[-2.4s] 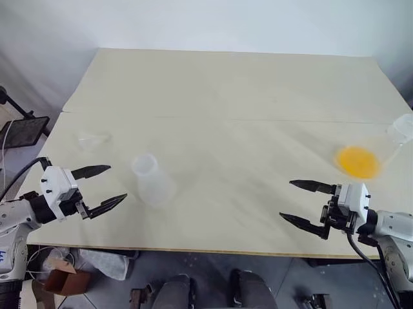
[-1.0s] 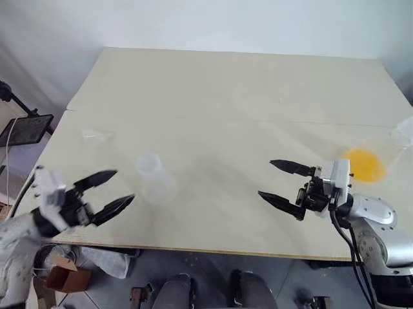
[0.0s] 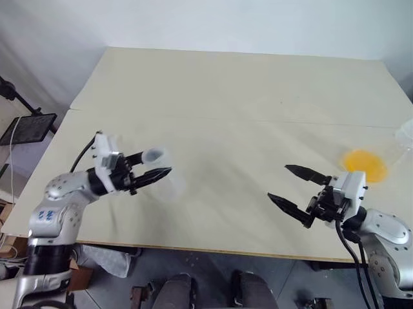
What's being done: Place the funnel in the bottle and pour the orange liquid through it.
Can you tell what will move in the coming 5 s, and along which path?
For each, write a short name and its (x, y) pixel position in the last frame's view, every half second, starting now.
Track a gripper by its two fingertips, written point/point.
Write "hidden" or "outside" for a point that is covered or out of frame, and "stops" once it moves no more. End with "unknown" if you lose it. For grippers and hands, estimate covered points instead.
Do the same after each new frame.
frosted plastic conical bottle: (163, 176) (227, 149) (244, 152) (239, 154) (238, 154) (238, 154) (238, 154) (238, 154) (238, 154) (242, 155) (243, 155)
small clear funnel: (97, 138) (105, 142) (108, 144) (103, 144) (99, 146) (103, 144) (100, 145) (103, 144) (107, 142) (172, 98) (229, 108)
left gripper: (157, 151)/(172, 169) (230, 129)/(241, 146) (244, 130)/(256, 157) (211, 136)/(219, 161) (108, 165)/(129, 181) (45, 188)/(76, 195) (87, 153)/(113, 160) (104, 147)/(122, 150) (115, 143)/(121, 143) (167, 106)/(170, 109) (218, 109)/(219, 113)
right gripper: (285, 165)/(267, 193) (318, 185)/(290, 206) (330, 189)/(298, 208) (330, 186)/(297, 203) (283, 168)/(263, 196) (258, 162)/(247, 196) (257, 162)/(245, 193) (259, 164)/(245, 194) (261, 166)/(246, 195) (277, 172)/(260, 200) (285, 175)/(264, 201)

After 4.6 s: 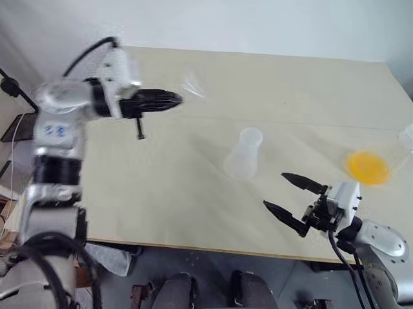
small clear funnel: (188, 88) (239, 113) (248, 126) (252, 130) (253, 130) (248, 129) stops
large clear glass flask: (385, 154) (385, 153) (385, 153) (385, 153) (385, 154) (381, 151) (381, 151) (379, 148) (360, 137) (342, 125) (322, 120)
left gripper: (180, 97)/(183, 100) (228, 112)/(228, 116) (237, 125)/(237, 129) (246, 113)/(234, 145) (174, 131)/(180, 157) (172, 132)/(181, 158) (178, 135)/(187, 161) (180, 136)/(190, 162) (180, 135)/(189, 161) (179, 134)/(188, 161) (173, 139)/(184, 165)
right gripper: (281, 174)/(263, 201) (286, 176)/(264, 201) (286, 175)/(263, 200) (288, 176)/(264, 200) (377, 187)/(336, 196) (412, 195)/(404, 196) (412, 150)/(404, 149) (409, 129)/(381, 129) (392, 116)/(361, 115) (374, 103)/(342, 102) (342, 95)/(311, 101)

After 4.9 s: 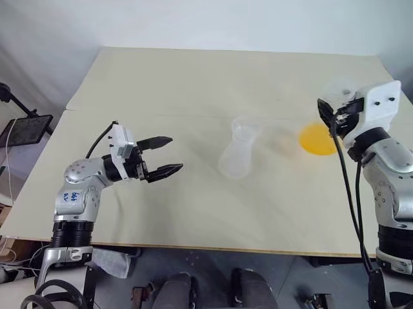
large clear glass flask: (327, 119) (299, 124) (301, 112) (300, 103) (299, 94) (299, 90) (299, 86) (301, 86) (305, 80) (306, 78) (306, 76)
left gripper: (173, 139)/(183, 165) (176, 140)/(187, 165) (177, 140)/(189, 165) (179, 139)/(191, 165) (183, 138)/(194, 165) (183, 138)/(194, 164) (183, 137)/(195, 163) stops
right gripper: (350, 95)/(318, 98) (310, 94)/(280, 111) (285, 88)/(267, 115) (277, 87)/(264, 118) (268, 88)/(261, 121) (265, 89)/(261, 122) (262, 91)/(261, 123) (263, 93)/(263, 124) (264, 89)/(266, 121) stops

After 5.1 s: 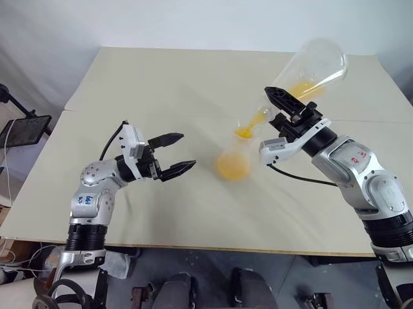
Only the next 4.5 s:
large clear glass flask: (306, 76) (307, 75) (307, 75) (310, 70) (309, 69) (306, 74) (301, 87) (348, 109) (375, 135) (379, 142)
left gripper: (185, 135)/(197, 161) (185, 135)/(197, 161) (185, 135)/(197, 160) (184, 135)/(197, 161) (184, 136)/(196, 162) (185, 135)/(197, 161) (186, 132)/(198, 158) (189, 130)/(201, 156) stops
right gripper: (265, 88)/(267, 119) (264, 88)/(267, 119) (265, 89)/(268, 120) (265, 84)/(268, 116) (264, 85)/(268, 116) (264, 85)/(265, 117) (266, 85)/(260, 119) (363, 88)/(339, 94) (407, 108)/(379, 109) (412, 117)/(381, 118)

